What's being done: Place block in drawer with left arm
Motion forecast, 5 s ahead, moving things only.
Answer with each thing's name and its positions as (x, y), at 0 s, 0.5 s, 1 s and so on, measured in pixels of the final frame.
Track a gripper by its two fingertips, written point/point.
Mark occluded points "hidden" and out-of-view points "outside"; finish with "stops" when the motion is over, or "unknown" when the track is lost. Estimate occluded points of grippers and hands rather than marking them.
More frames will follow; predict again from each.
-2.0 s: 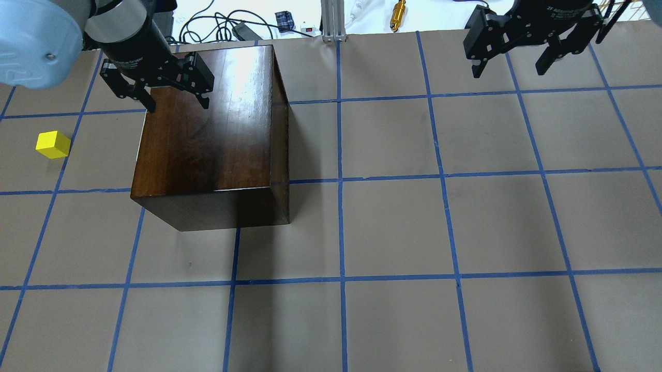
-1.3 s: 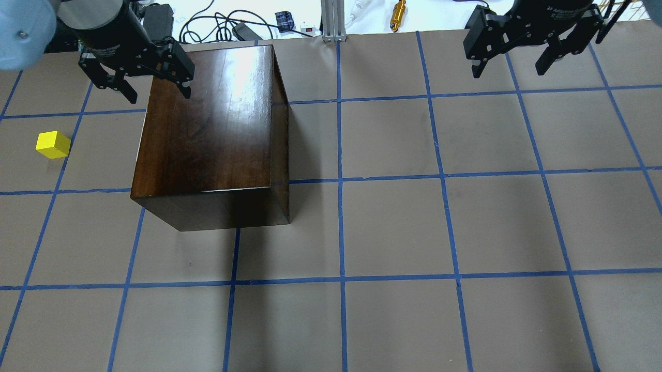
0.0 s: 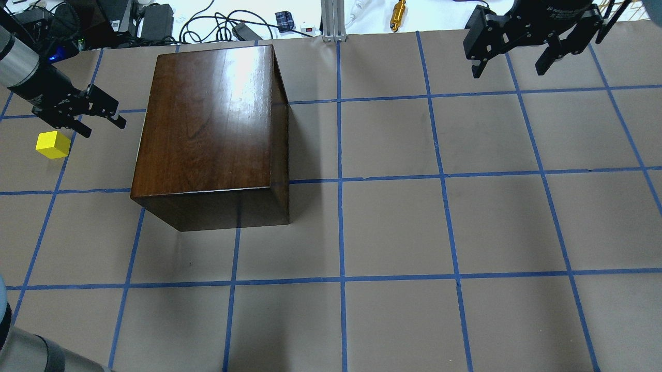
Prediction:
wooden drawer with metal handle: (206, 135) (206, 135) (206, 135) (206, 135) (206, 135) (202, 136) (195, 136) (185, 137) (172, 139) (165, 139) (160, 139)
robot's left gripper: (91, 134)/(124, 126) (109, 142)/(139, 134) (119, 145)/(148, 137) (122, 145)/(150, 136) (128, 147)/(155, 137) (129, 148)/(155, 139) (121, 150)/(149, 142) (100, 151)/(129, 143) (85, 154)/(115, 145) (77, 156)/(107, 146) (71, 155)/(101, 145)

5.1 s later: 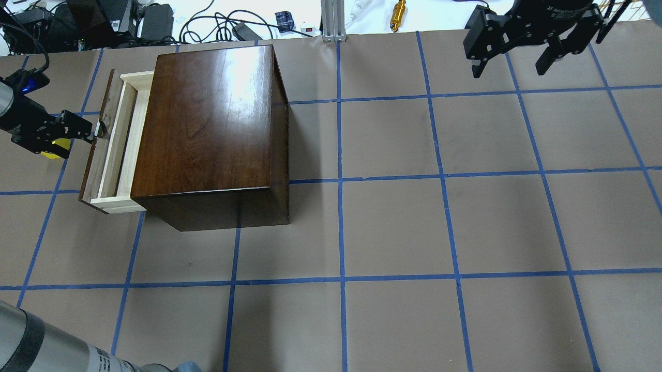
robot's left gripper: (70, 155)/(100, 145) (67, 156)/(96, 146) (43, 140)/(74, 130) (15, 126)/(46, 131) (11, 124)/(33, 141) (17, 120)/(29, 146) (35, 126)/(34, 155) (46, 123)/(40, 153) (51, 124)/(46, 154) (57, 129)/(52, 158) (62, 133)/(57, 161)

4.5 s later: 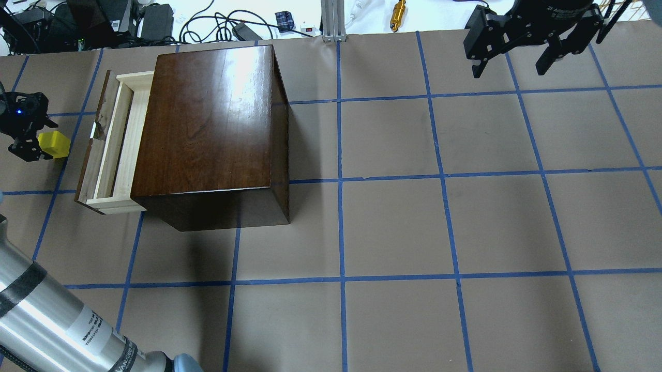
yellow block: (53, 145) (54, 145) (54, 144) (44, 134) (45, 118) (59, 101) (97, 106) (121, 126) (126, 135) (127, 143) (127, 143)
robot's left gripper: (58, 130)/(52, 158) (62, 133)/(57, 161) (63, 139)/(60, 157) (56, 134)/(52, 151) (49, 116)/(45, 134) (74, 97)/(69, 116) (118, 111)/(113, 129) (132, 127)/(128, 145) (135, 129)/(130, 151) (127, 116)/(122, 146) (108, 89)/(115, 117)

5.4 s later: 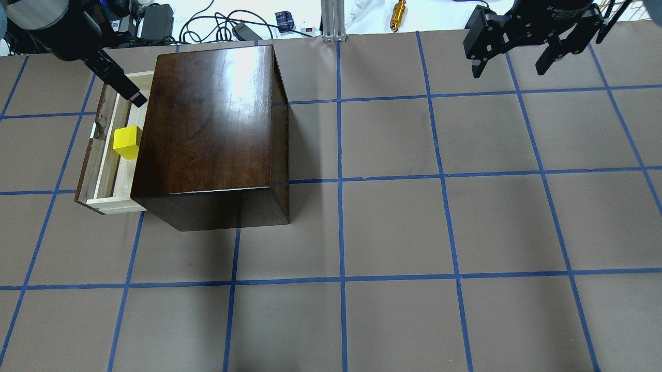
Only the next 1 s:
robot's left gripper: (118, 80)/(140, 103) (144, 96)/(183, 110) (151, 107)/(200, 109)

